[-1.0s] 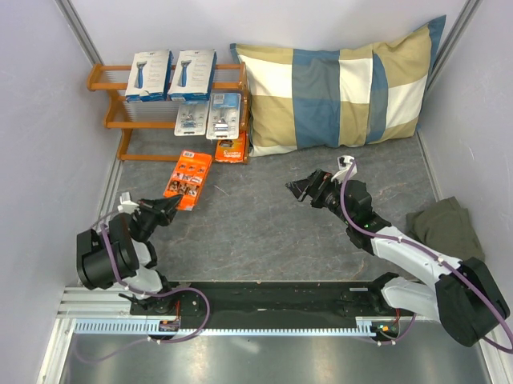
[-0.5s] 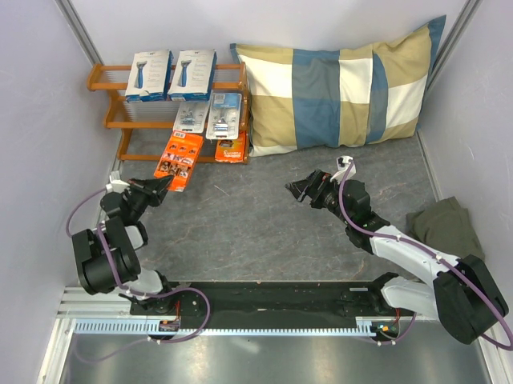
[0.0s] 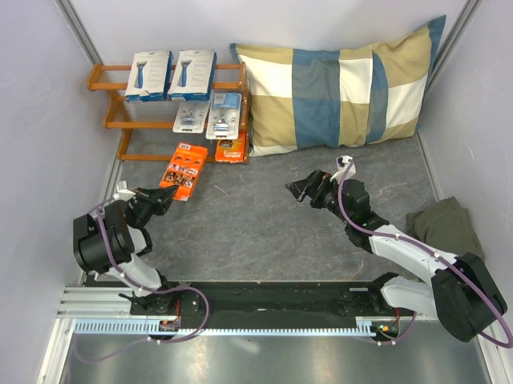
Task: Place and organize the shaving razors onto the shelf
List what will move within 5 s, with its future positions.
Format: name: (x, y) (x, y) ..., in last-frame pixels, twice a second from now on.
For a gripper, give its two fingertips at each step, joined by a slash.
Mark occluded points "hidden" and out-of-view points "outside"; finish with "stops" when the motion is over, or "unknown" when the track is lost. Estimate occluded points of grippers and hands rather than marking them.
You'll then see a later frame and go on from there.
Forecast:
orange razor pack: (184, 171) (189, 164) (192, 144) (198, 138) (200, 138) stops
robot's left gripper: (177, 186)/(177, 186) (183, 178)/(183, 178) (188, 155)/(188, 155) (194, 150)/(194, 150) (199, 150)/(199, 148) (200, 156)/(202, 148) (199, 166)/(206, 153) (199, 173)/(208, 160) (201, 175)/(213, 161) (205, 159)/(220, 150) (197, 179)/(215, 171)
robot's right gripper: (288, 185)/(304, 189) (289, 184)/(306, 188) (290, 184)/(307, 187) (291, 184)/(308, 187) (291, 184)/(308, 187) (291, 184)/(308, 187) (291, 185)/(308, 188) (291, 185)/(307, 188) (290, 186)/(307, 188) (291, 186)/(307, 189) (298, 189)/(317, 192)

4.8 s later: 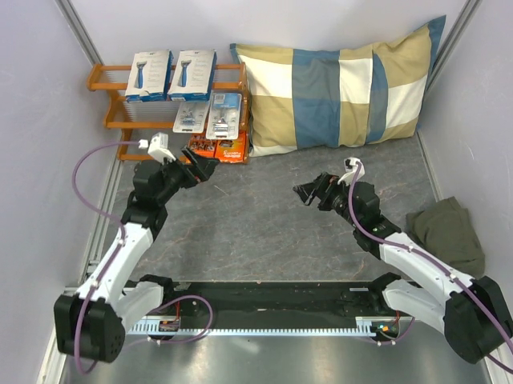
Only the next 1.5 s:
robot's left gripper: (200, 166)/(217, 159) (195, 201)/(214, 192) (192, 213)/(211, 203) (190, 211)/(209, 202)
robot's right gripper: (296, 187)/(314, 190) (304, 196)/(325, 200) (317, 204)/(339, 208) (327, 201)/(352, 205)

